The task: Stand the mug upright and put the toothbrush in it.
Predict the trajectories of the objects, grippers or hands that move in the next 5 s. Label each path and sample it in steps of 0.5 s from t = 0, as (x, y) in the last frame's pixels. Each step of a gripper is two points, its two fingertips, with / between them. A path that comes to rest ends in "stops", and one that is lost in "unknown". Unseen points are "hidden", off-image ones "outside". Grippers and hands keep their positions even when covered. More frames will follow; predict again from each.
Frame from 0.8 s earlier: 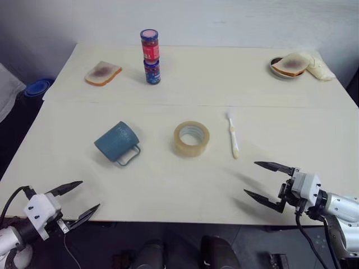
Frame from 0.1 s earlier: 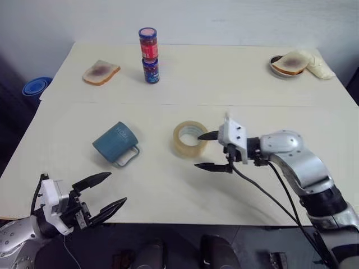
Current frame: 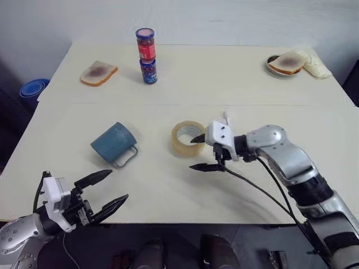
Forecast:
roll of clear packing tape: (190, 138) (192, 140) (283, 124) (314, 143) (316, 146) stops
blue mug: (116, 143) (116, 143) (116, 143) (116, 143) (116, 143) (116, 143) (113, 140) (132, 135) (168, 125) (186, 138) (184, 140)
left gripper: (113, 170)/(128, 194) (122, 170)/(138, 194) (125, 166)/(140, 189) (148, 159)/(157, 189) (91, 171)/(109, 192) (119, 154)/(137, 170) (129, 149)/(138, 156) (150, 147)/(154, 150) (185, 140)/(186, 144) (201, 149)/(204, 157) (177, 157)/(182, 174)
right gripper: (190, 142)/(189, 167) (187, 146)/(186, 157) (280, 127)/(271, 138) (309, 139)/(295, 156) (255, 146)/(246, 173) (241, 155)/(233, 186) (239, 159)/(231, 190) (242, 163)/(232, 193) (249, 165)/(238, 194) (274, 163)/(257, 189) (272, 160)/(255, 186)

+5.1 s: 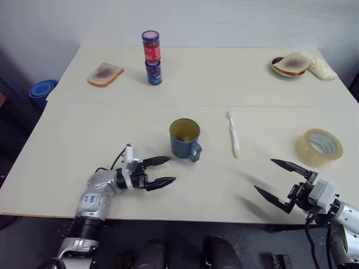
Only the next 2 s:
white and yellow toothbrush: (233, 134) (233, 134) (233, 134) (231, 128) (220, 105)
left gripper: (171, 159)/(176, 178) (117, 154)/(127, 179) (128, 144)/(141, 169) (127, 144)/(141, 170) (125, 143)/(139, 170)
right gripper: (270, 159)/(254, 185) (284, 154)/(265, 177) (236, 137)/(231, 143) (227, 126)/(225, 129) (220, 109)/(219, 112)

